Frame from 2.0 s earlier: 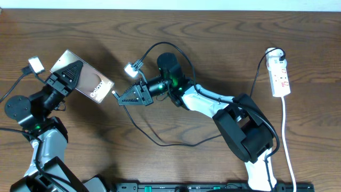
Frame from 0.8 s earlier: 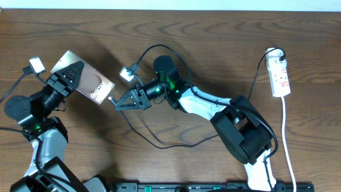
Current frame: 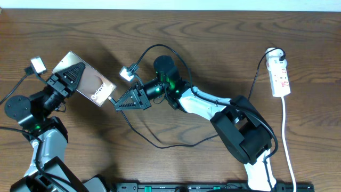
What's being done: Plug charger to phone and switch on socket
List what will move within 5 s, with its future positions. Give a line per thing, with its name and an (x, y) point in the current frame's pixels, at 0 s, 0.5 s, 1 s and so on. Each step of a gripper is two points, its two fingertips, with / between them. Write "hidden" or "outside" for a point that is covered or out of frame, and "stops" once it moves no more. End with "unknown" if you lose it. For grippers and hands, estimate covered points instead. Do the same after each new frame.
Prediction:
bronze Galaxy phone: (84, 79) (85, 79) (88, 79) (90, 79) (91, 80) (94, 83) (97, 84) (101, 83) stops
robot's left gripper: (83, 64)/(83, 64) (83, 65)/(83, 65) (85, 66)/(85, 66) (90, 65)/(90, 65) (92, 66)/(92, 66) (95, 70)/(95, 70) (96, 71)/(96, 71) (103, 71)/(104, 71) (104, 71)/(104, 71) stops
robot's right gripper: (116, 107)/(116, 107) (116, 107)/(116, 107) (116, 108)/(116, 108) (117, 110)/(117, 110) (118, 110)/(118, 110) (121, 114)/(121, 114) (123, 112)/(123, 112) (125, 112)/(125, 112) (124, 113)/(124, 113) stops

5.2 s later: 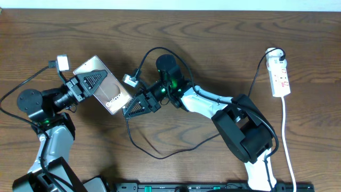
black charger cable: (202, 142) (204, 145) (204, 146) (207, 150) (226, 153) (233, 153) (234, 153) (233, 154) (231, 155) (224, 158) (218, 160)
robot's right gripper: (125, 116)/(125, 116) (128, 115)/(128, 115) (129, 113)/(129, 113) (133, 115)/(133, 115) (158, 111)/(158, 111) (171, 104)/(171, 104) (175, 95)/(175, 95) (176, 90)/(176, 90) (156, 112)/(156, 112) (145, 128)/(145, 128) (139, 125)/(139, 125)

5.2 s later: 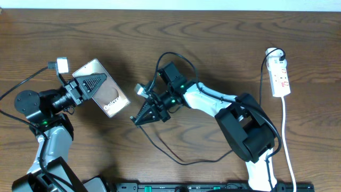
bronze Galaxy phone: (102, 88) (102, 88) (102, 88) (101, 88) (97, 87) (94, 87) (95, 88) (95, 89) stops
black charger cable: (216, 161) (211, 158) (210, 156) (208, 155) (207, 154) stops
robot's left gripper: (105, 76)/(105, 76) (105, 76)/(105, 76) (105, 76)/(105, 76) (104, 75)/(104, 75) (103, 75)/(104, 75) (94, 74)/(94, 74) (96, 76)/(96, 76) (96, 76)/(96, 76) (96, 76)/(96, 76) (97, 77)/(97, 77) (98, 77)/(98, 77)
robot's right gripper: (135, 123)/(135, 123) (129, 120)/(129, 120) (127, 118)/(127, 118) (126, 117)/(126, 117) (125, 118)/(125, 118) (124, 116)/(124, 116) (124, 115)/(124, 115) (123, 116)/(123, 116) (121, 120)/(121, 120) stops

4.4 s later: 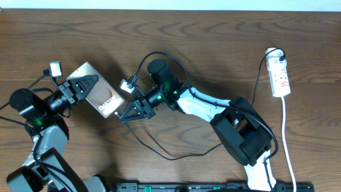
robot's right gripper: (121, 119)/(121, 119) (121, 119)/(121, 119) (122, 118)/(122, 118) (123, 116)/(123, 116) (123, 117)/(123, 117) (123, 117)/(123, 117) (124, 115)/(124, 115) (127, 112)/(127, 112) (128, 112)/(128, 112) (129, 112)/(129, 112) (133, 108)/(133, 108)

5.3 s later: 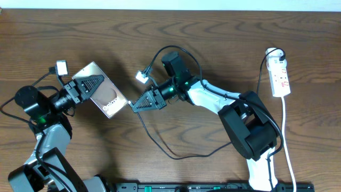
robot's right gripper: (134, 109)/(134, 109) (133, 118)/(133, 118) (133, 120)/(133, 120) (126, 122)/(126, 122) (125, 121)/(125, 121) (124, 119)/(124, 119) (124, 118)/(124, 118) (125, 116)/(125, 116) stops

